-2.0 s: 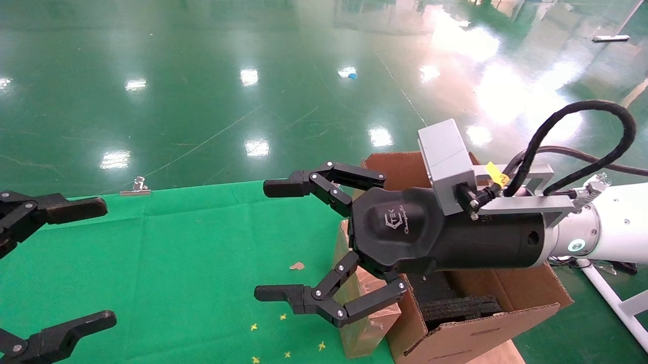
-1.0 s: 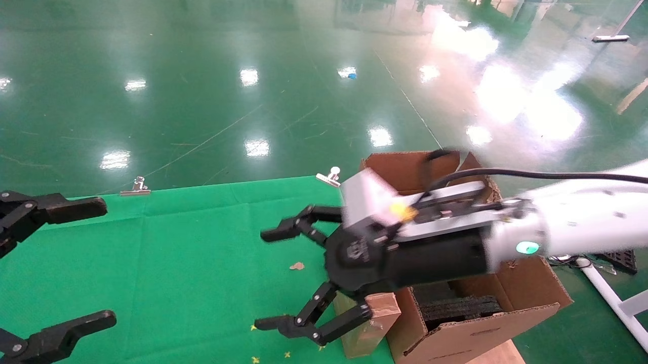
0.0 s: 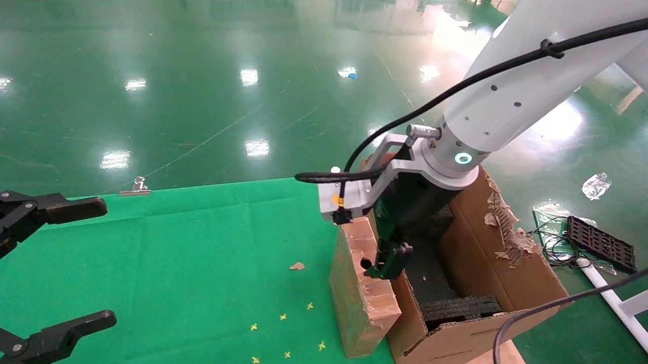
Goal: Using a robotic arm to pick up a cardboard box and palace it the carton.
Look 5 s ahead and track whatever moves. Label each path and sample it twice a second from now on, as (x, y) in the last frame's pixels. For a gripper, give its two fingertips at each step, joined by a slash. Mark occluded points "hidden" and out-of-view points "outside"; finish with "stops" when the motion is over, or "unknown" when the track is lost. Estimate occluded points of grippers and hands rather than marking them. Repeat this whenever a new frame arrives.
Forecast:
small brown cardboard box: (363, 287) (363, 287) (363, 287) (363, 287) (364, 287) (367, 286) (368, 284) (362, 212) (434, 106) (490, 194) (492, 234)
robot's left gripper: outside/(23, 255) outside/(23, 255) outside/(23, 255) outside/(23, 255) outside/(23, 255) outside/(24, 256) (41, 349)/(37, 264) (54, 319)/(51, 283) (56, 304)/(55, 295) (56, 305)/(55, 294) (53, 322)/(50, 280)
robot's right gripper: (359, 280)/(351, 233) (373, 299)/(365, 252) (373, 281)/(378, 237) (358, 281)/(384, 253) (354, 293)/(382, 267) (359, 302)/(384, 277) (367, 297)/(383, 280) (356, 209)/(363, 203) (441, 133)/(448, 130) (486, 201)/(493, 199) (495, 239)/(502, 237)

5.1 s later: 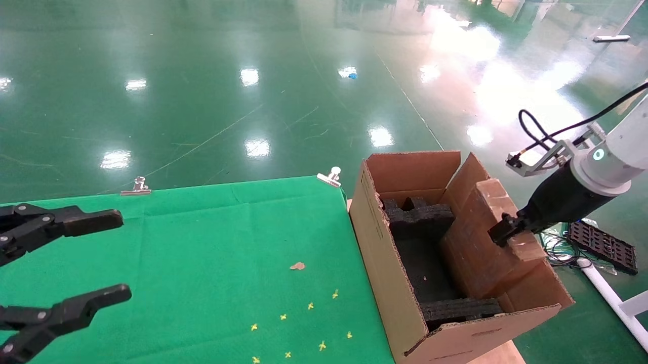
small brown cardboard box: (493, 242) (485, 250) (476, 260) (471, 262) (468, 263) (455, 264) stops
robot's left gripper: (51, 329)/(47, 276) (36, 356)/(32, 261) outside/(23, 256) stops
robot's right gripper: (494, 243)/(502, 241) (485, 264)/(492, 262) (478, 278)/(484, 277) (473, 276)/(478, 274) (472, 267)/(482, 264) (468, 231)/(489, 224) (473, 148)/(505, 137) (430, 142)/(458, 130) (350, 176)/(371, 159) (299, 203)/(316, 174) (273, 242)/(283, 189)

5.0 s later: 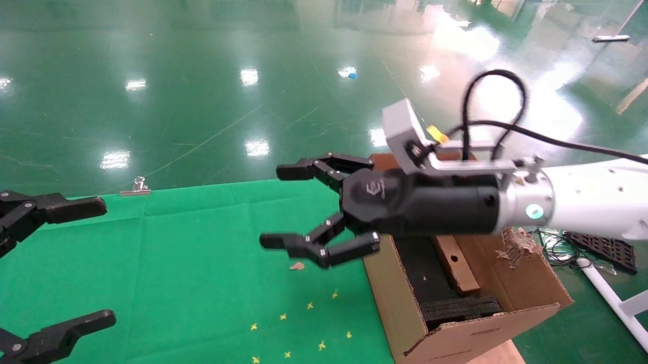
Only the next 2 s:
robot's right gripper: (273, 242)/(283, 189) (270, 303)/(272, 217) (270, 301)/(273, 216) (270, 297)/(273, 214) (270, 296)/(273, 213)

